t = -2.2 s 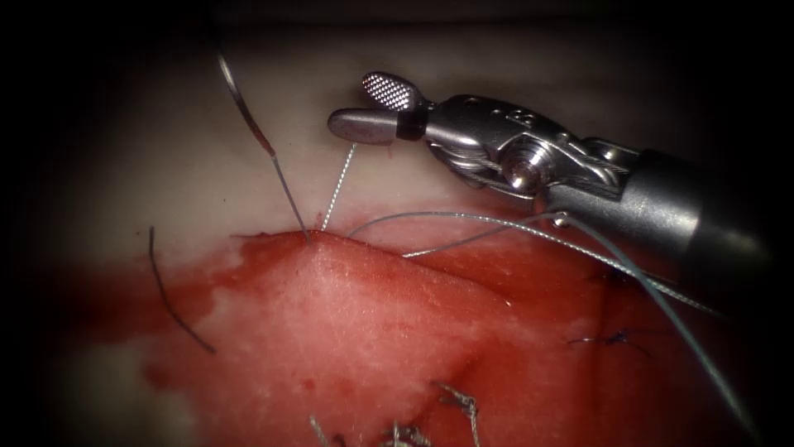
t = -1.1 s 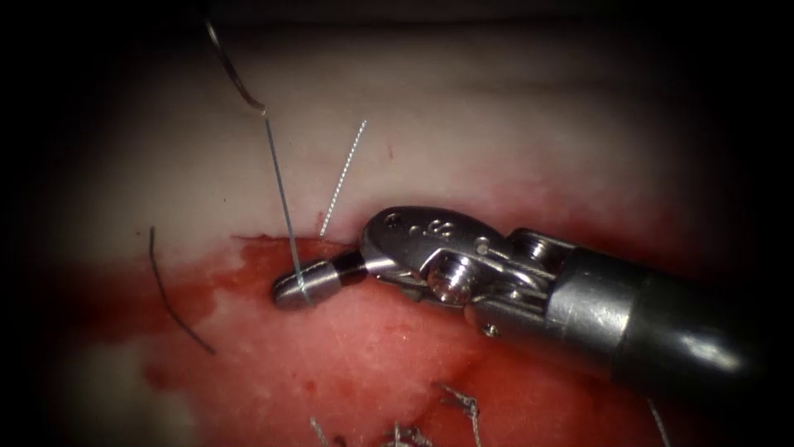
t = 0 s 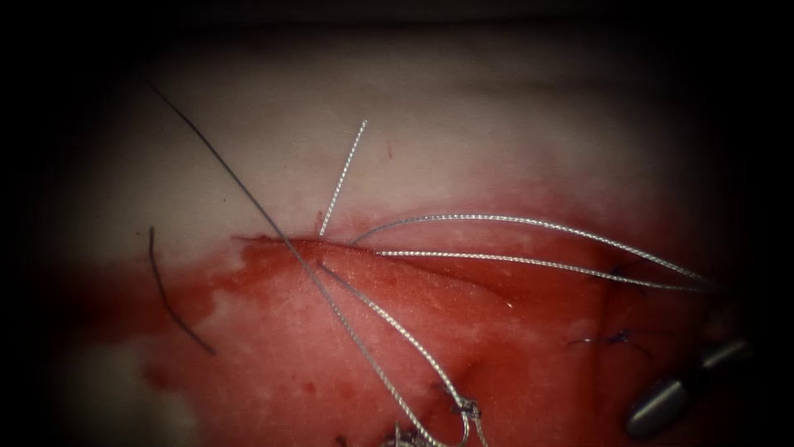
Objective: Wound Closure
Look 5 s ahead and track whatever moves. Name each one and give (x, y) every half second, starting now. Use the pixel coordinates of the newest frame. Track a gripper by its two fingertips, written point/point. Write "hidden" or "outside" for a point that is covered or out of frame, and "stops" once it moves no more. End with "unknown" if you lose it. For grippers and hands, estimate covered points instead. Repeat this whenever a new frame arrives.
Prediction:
curved suture needle: hidden (165, 72) (185, 130) (206, 121) (212, 123) (224, 119) (226, 132) (232, 143) (236, 147) stops
long braided suture thread: (422, 267) (385, 279) (378, 279) (380, 281) (392, 286) (424, 283) (436, 270) (440, 264) stops
left gripper: outside (161, 30)/(161, 36) (187, 81)/(187, 87) (212, 100)/(212, 106) (220, 107)/(220, 113) (234, 114)/(233, 121) (235, 134)/(233, 140) (241, 148)/(238, 155) (246, 153)/(243, 160) stops
right gripper: (631, 431)/(627, 423) (520, 245)/(524, 252) (375, 277)/(421, 289) (317, 274)/(360, 288) (433, 322)/(442, 327) (632, 329)/(641, 337) (674, 287)/(688, 296) (522, 307)/(537, 270) (382, 318)/(392, 251) (378, 302)/(380, 252) (399, 283)/(397, 271)

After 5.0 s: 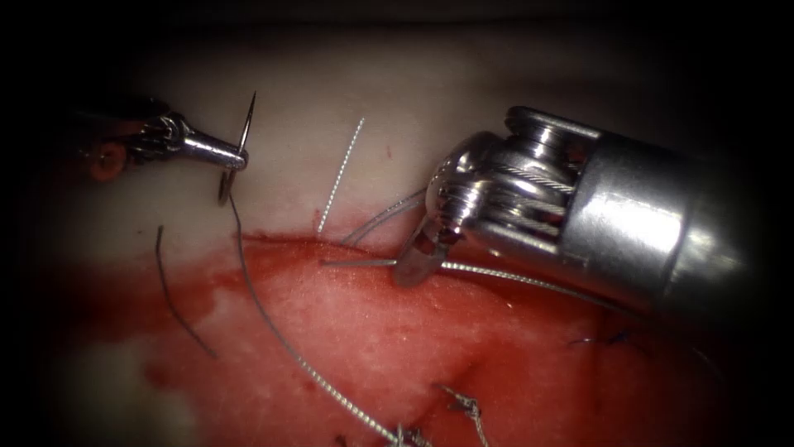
long braided suture thread: (440, 264) (436, 256) (432, 248) (428, 240) (428, 240) (428, 240) (428, 240) (418, 245) (401, 250) (389, 251) (386, 247)
right gripper: (399, 283)/(397, 271) (472, 276)/(469, 263) (544, 268)/(541, 256) (617, 261)/(613, 248) (453, 270)/(454, 245) (322, 276)/(326, 243) (326, 264)/(326, 250) (430, 263)/(429, 254) (636, 263)/(635, 256) (711, 248)/(712, 234) (667, 206)/(676, 178)

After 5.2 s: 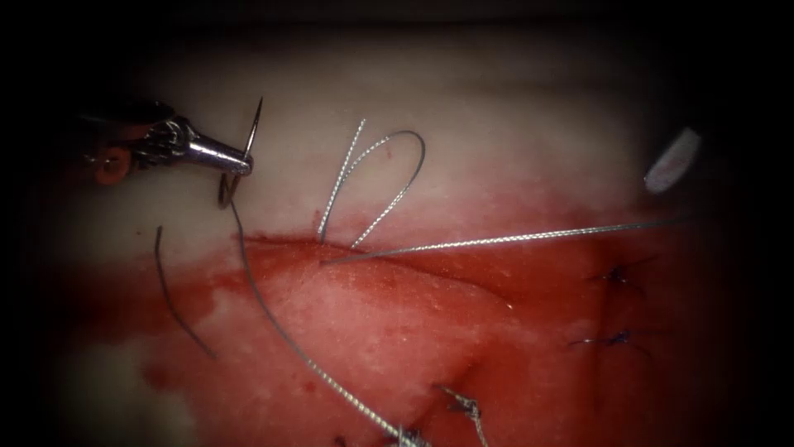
right gripper: (650, 189)/(661, 155) (514, 185)/(513, 132) (407, 172)/(396, 104) (377, 167)/(365, 99) (357, 270)/(354, 203) (400, 291)/(396, 226) (429, 267)/(426, 218) (472, 235)/(467, 207) (486, 211)/(468, 189) (397, 202)/(385, 140) (381, 217)/(370, 159)

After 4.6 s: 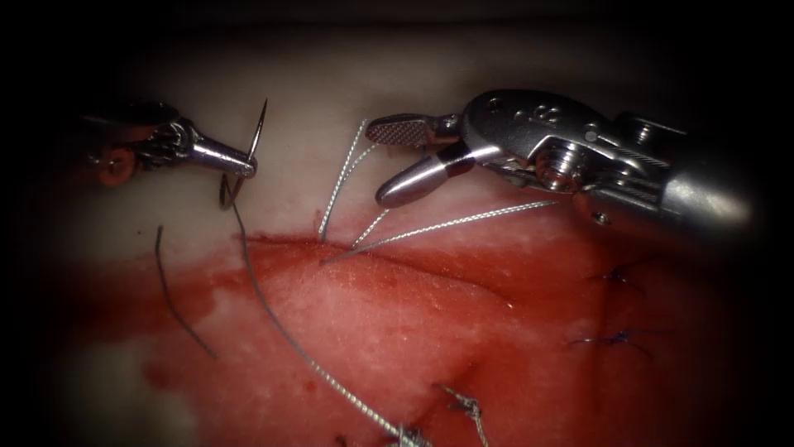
long braided suture thread: (385, 238) (385, 238) (385, 238) (385, 238) (388, 256) (391, 271) stops
right gripper: (380, 200)/(368, 130) (381, 221)/(371, 166) (383, 242)/(373, 202) (385, 263)/(376, 238) (557, 272)/(553, 257) (695, 279)/(695, 272) outside outside outside outside outside

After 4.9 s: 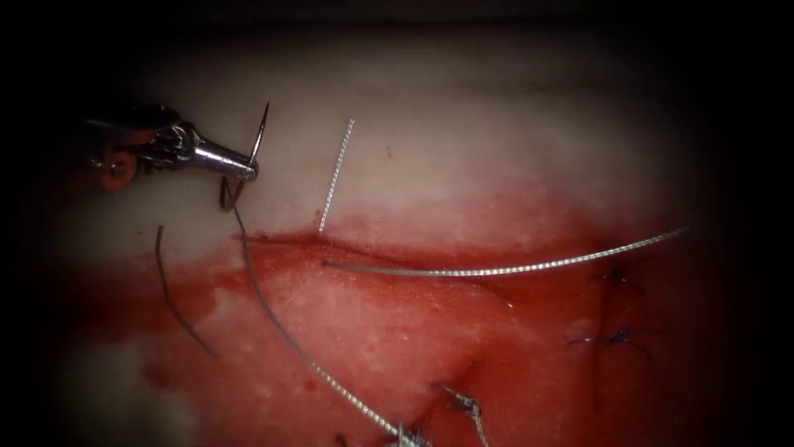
curved suture needle: (246, 158) (246, 158) (246, 158) (246, 158) (246, 159) (247, 160) (238, 150) (214, 109) (256, 112) stops
long braided suture thread: (391, 271) (389, 267) (387, 263) (387, 263) (387, 262) (387, 255) stops
left gripper: (257, 169)/(254, 176) (257, 170)/(254, 177) (257, 170)/(254, 178) (257, 170)/(255, 178) (258, 170)/(256, 178) (259, 173)/(257, 180) (252, 167)/(249, 178) (229, 134)/(227, 155) (281, 108)/(278, 120) (392, 186)/(392, 197) (503, 265)/(505, 274)
right gripper: outside outside (386, 118)/(421, 148) (346, 134)/(369, 153) (315, 151)/(320, 158) (325, 96)/(330, 102) (337, 92)/(342, 98) (431, 99)/(437, 110) (615, 15)/(620, 46) outside outside

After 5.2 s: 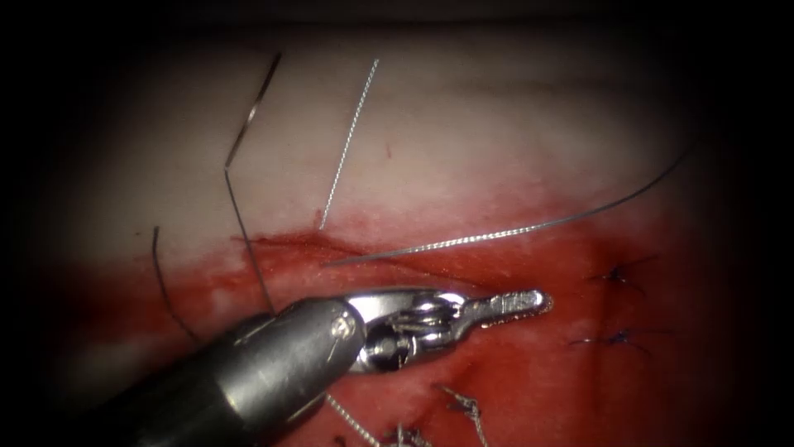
curved suture needle: (256, 112) (284, 110) (292, 109) (292, 109) (293, 110) (294, 110) stops
long braided suture thread: (387, 248) (377, 245) (375, 245) (375, 245) (375, 245) (375, 245) (375, 245) (356, 246) (338, 247) (320, 248) (326, 255)
short dark thread piece: (172, 299) (172, 299) (172, 299) (172, 299) (172, 299) (172, 299) (172, 299) (155, 288) (138, 277) (120, 266) (120, 266)
left gripper: (547, 297)/(551, 305) (640, 255)/(646, 263) (701, 202)/(706, 208) (692, 162)/(697, 168) (681, 146)/(686, 152) (678, 143)/(683, 149) (675, 140)/(680, 147) (512, 169)/(515, 176) (349, 198)/(350, 205) (186, 227)/(185, 235) (195, 139)/(195, 147)
right gripper: outside outside outside outside outside outside outside outside outside (542, 26)/(530, 47) (438, 124)/(446, 117)

